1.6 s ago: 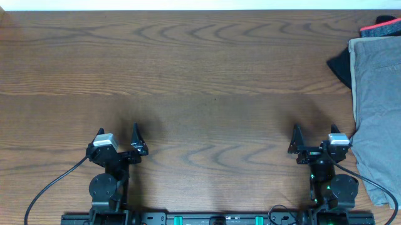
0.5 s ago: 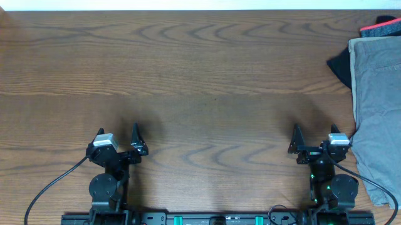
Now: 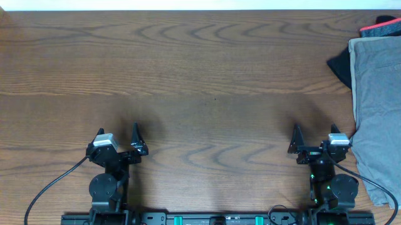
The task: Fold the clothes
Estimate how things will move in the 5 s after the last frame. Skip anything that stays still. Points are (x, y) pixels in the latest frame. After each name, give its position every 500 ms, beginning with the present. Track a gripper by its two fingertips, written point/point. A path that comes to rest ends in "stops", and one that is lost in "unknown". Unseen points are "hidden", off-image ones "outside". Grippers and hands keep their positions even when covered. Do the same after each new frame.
robot's right gripper: (297, 124)/(331, 125) (297, 124)/(331, 125) (297, 124)/(331, 125) (297, 124)/(331, 125) (297, 124)/(331, 125) (296, 120)/(326, 119) (310, 112)/(346, 108) (343, 45)/(384, 53) (374, 37)/outside (360, 59)/(393, 58) (352, 46)/(383, 44)

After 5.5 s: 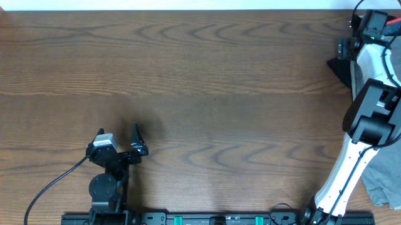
grey shorts: (382, 120) (382, 120) (382, 120) (382, 120) (382, 120) (382, 120) (382, 120) (379, 116) (364, 108) (324, 98) (272, 97)
robot's right gripper: (348, 49)/(376, 47) (358, 52)/(381, 51) (364, 54)/(371, 53) (364, 53)/(370, 53) (364, 52)/(371, 52) (365, 48)/(375, 48) (369, 48)/(369, 48) (369, 31)/(369, 31) (319, 27)/(319, 27) (240, 33)/(240, 33) (182, 75)/(182, 75)

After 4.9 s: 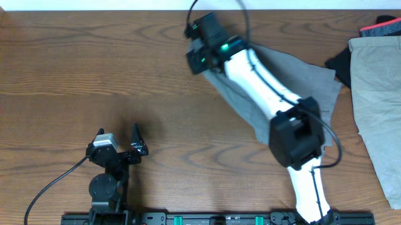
grey shorts: (280, 95) (242, 103) (237, 104) (237, 104) (237, 104) (237, 104) (237, 104) (240, 104) (246, 104) stops
robot's left gripper: (103, 130)/(136, 127) (103, 130)/(136, 127) (103, 130)/(136, 127) (103, 130)/(136, 127) (103, 130)/(136, 127) (103, 130)/(136, 127) (103, 130)/(136, 127) (103, 130)/(136, 127) (103, 130)/(136, 127) (103, 130)/(136, 127) (116, 121)/(149, 126)
robot's right gripper: (190, 65)/(190, 65) (158, 105)/(158, 105) (152, 111)/(168, 103) (206, 73)/(235, 65) (290, 78)/(321, 82) (292, 74)/(292, 74) (285, 68)/(285, 68) (285, 75)/(285, 75) (299, 66)/(306, 66) (293, 43)/(323, 49) (302, 43)/(334, 50)

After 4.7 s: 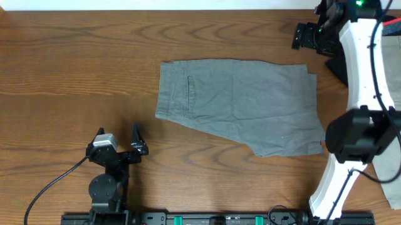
grey shorts: (248, 104) (248, 104) (248, 104) (248, 104) (248, 104) (250, 105) (228, 105) (219, 104) (218, 103) (228, 104) (237, 108)
robot's left gripper: (103, 129)/(136, 126) (119, 109)/(152, 114) (144, 84)/(169, 87) (154, 95)/(176, 95) (161, 96)/(181, 96) (171, 103)/(172, 103) (145, 108)/(145, 108) (135, 97)/(135, 97) (144, 85)/(145, 85) (185, 87)/(185, 87) (222, 87)/(222, 88)
robot's right gripper: (294, 46)/(323, 53) (304, 42)/(337, 50) (304, 50)/(337, 57) (304, 51)/(337, 58) (304, 53)/(337, 60) (304, 53)/(337, 61) (298, 59)/(327, 65) (279, 89)/(279, 89) (272, 105)/(272, 105) (271, 110)/(271, 110) (272, 111)/(272, 111)

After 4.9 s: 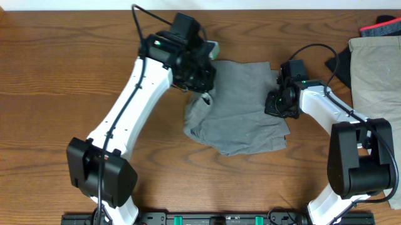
grey shorts: (236, 108) (239, 109) (242, 110) (244, 111) (244, 111) (244, 111) (244, 111) (244, 111) (244, 111) (246, 108) (248, 106)
robot's left gripper: (215, 85)/(216, 86) (240, 96)/(241, 96) (250, 95)/(250, 95) (256, 92)/(258, 93) (259, 95)/(264, 97) (206, 81)/(224, 84) (201, 81)/(220, 83) stops
robot's right gripper: (272, 111)/(272, 111) (272, 111)/(272, 111) (279, 114)/(279, 114) (286, 104)/(286, 104) (292, 99)/(295, 100) (278, 105)/(289, 110) (272, 104)/(280, 107) (269, 105)/(279, 109) (272, 104)/(273, 104) (273, 100)/(273, 100) (275, 85)/(282, 87)

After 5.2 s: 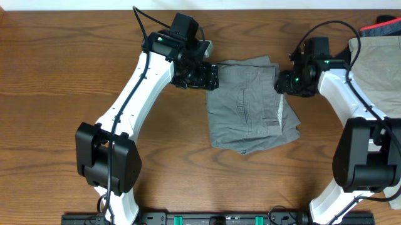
grey shorts: (249, 105) (249, 105) (249, 105) (249, 105) (249, 105) (249, 105) (249, 105) (255, 103) (258, 103) stops
robot's right gripper: (276, 87)/(290, 89) (265, 81)/(278, 82) (265, 87)/(275, 87) (270, 86)/(270, 86) (268, 81)/(276, 82) (270, 79)/(270, 79) (274, 73)/(274, 73) (286, 74)/(286, 74) (301, 92)/(301, 92) (276, 109)/(276, 109) (279, 135)/(279, 135)

